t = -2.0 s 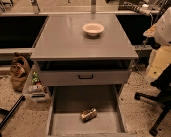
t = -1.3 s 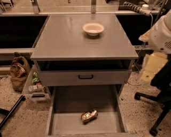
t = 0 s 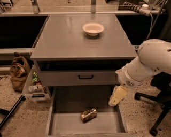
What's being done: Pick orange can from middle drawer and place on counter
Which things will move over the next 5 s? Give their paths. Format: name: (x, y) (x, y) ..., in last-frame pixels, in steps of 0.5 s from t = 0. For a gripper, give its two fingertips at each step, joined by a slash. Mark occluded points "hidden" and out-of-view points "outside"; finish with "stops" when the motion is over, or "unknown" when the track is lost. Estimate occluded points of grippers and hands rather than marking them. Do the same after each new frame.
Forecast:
robot gripper: (111, 105)/(116, 72) (105, 108)/(111, 76) (100, 112)/(106, 81) (95, 113)/(101, 83) (91, 115)/(97, 86) (87, 116)/(94, 88) (86, 119)/(94, 91) (84, 119)/(92, 92) (83, 120)/(90, 94) (82, 121)/(87, 96) (80, 123)/(84, 97)

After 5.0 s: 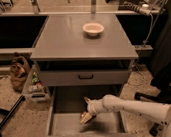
robot gripper: (80, 123)/(84, 97) (81, 124)/(84, 99) (83, 125)/(86, 99) (85, 125)/(87, 101) (84, 122)/(85, 105) (83, 120)/(84, 108) (83, 119)/(83, 109) (83, 121)/(85, 107) (85, 127)/(89, 104) (86, 128)/(90, 104) (87, 130)/(92, 103)

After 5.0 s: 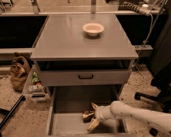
orange can: (90, 115) (90, 116) (90, 116) (89, 116) (86, 118) (88, 114) (103, 99) (108, 91) (114, 83) (112, 57) (108, 31)
robot gripper: (87, 130)/(92, 103) (87, 127)/(91, 105) (86, 122)/(88, 109) (85, 121)/(87, 111) (81, 123)/(84, 112) (84, 122)/(86, 107) (97, 107)/(101, 91) (103, 98)/(107, 83) (108, 90)/(112, 75) (106, 65)/(111, 49) (102, 40)/(107, 24)

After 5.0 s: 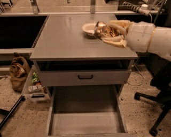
orange can: (108, 31) (102, 28) (95, 24) (94, 27) (94, 31) (93, 34) (91, 36) (89, 42) (87, 44) stops
robot gripper: (102, 40)/(107, 24) (95, 36)/(100, 20) (89, 33)/(94, 16) (88, 35)/(93, 21) (89, 37)/(93, 25) (88, 39)/(92, 28) (86, 41)/(90, 30) (84, 46)/(87, 35) (83, 48)/(85, 37) (83, 49)/(85, 38) (83, 52)/(85, 37)

